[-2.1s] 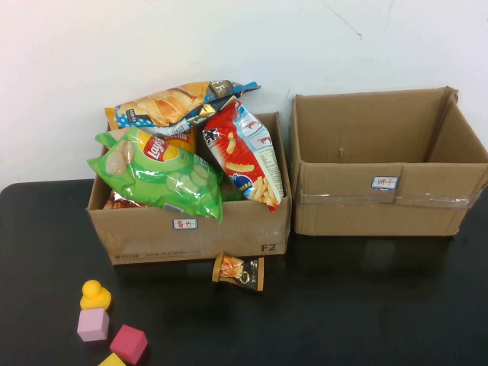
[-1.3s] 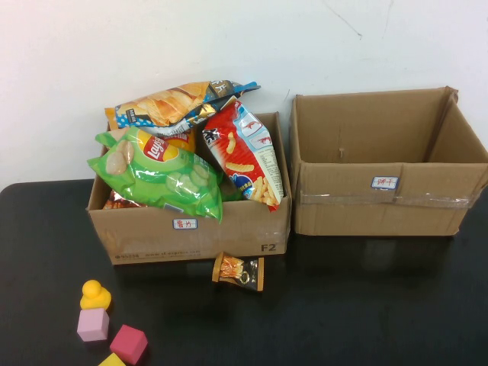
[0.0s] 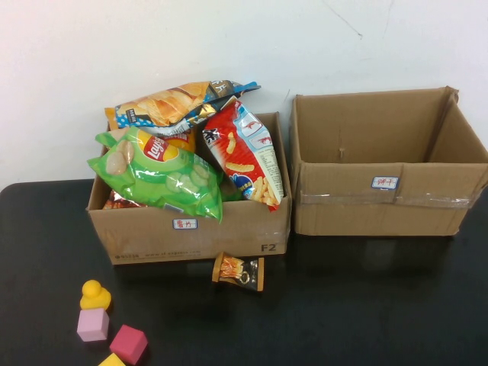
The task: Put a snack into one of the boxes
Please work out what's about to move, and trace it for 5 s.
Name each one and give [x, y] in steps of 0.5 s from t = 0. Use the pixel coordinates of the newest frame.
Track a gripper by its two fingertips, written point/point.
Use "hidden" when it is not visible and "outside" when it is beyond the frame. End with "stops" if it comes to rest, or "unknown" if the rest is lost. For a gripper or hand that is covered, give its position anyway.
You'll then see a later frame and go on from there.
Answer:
robot's left gripper: outside outside outside outside [81, 323]/[81, 323] [185, 297]/[185, 297] [223, 287]/[239, 290] [232, 277]/[274, 280] [240, 273]/[281, 275] [232, 280]/[266, 279] [251, 288]/[258, 288]
robot's right gripper: outside outside outside outside outside [469, 281]/[469, 281] [471, 275]/[471, 275] [471, 275]/[471, 275] [471, 277]/[471, 277] [471, 280]/[471, 280] [471, 282]/[471, 282]

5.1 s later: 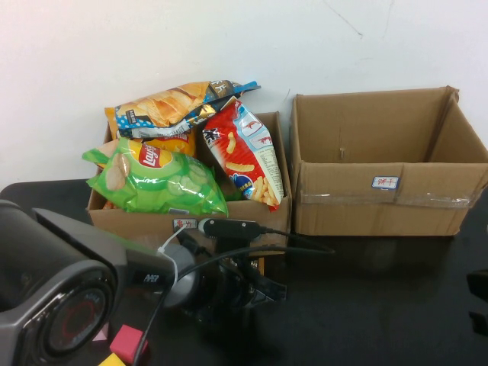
small orange and black snack packet: [238, 272] [238, 272] [238, 272] [239, 272] [242, 270] [277, 264] [322, 215] [354, 163] [342, 150] hidden hidden
green Lay's chip bag: [158, 181] [158, 180] [158, 180] [167, 177] [178, 174] stops
robot's left gripper: [254, 289]/[258, 289] [287, 303]/[290, 304] [232, 281]/[266, 284] [215, 273]/[249, 270] [232, 270]/[257, 268] [277, 270]/[284, 269] [331, 261]/[337, 261] [339, 117]/[346, 117] [332, 84]/[364, 86] outside outside
robot's right gripper: [471, 282]/[471, 282] [476, 283]/[476, 283] [477, 283]/[477, 283] [477, 289]/[477, 289] [477, 293]/[477, 293] [478, 293]/[478, 293] [478, 293]/[478, 293] [478, 292]/[478, 292] [478, 292]/[478, 292] [482, 283]/[482, 283] outside

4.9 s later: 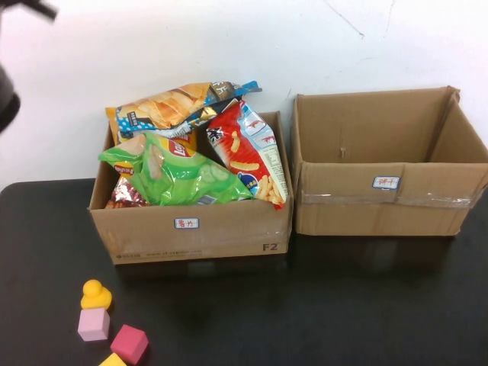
robot's left gripper: outside outside outside outside [35, 2]/[35, 2] outside outside outside outside stops

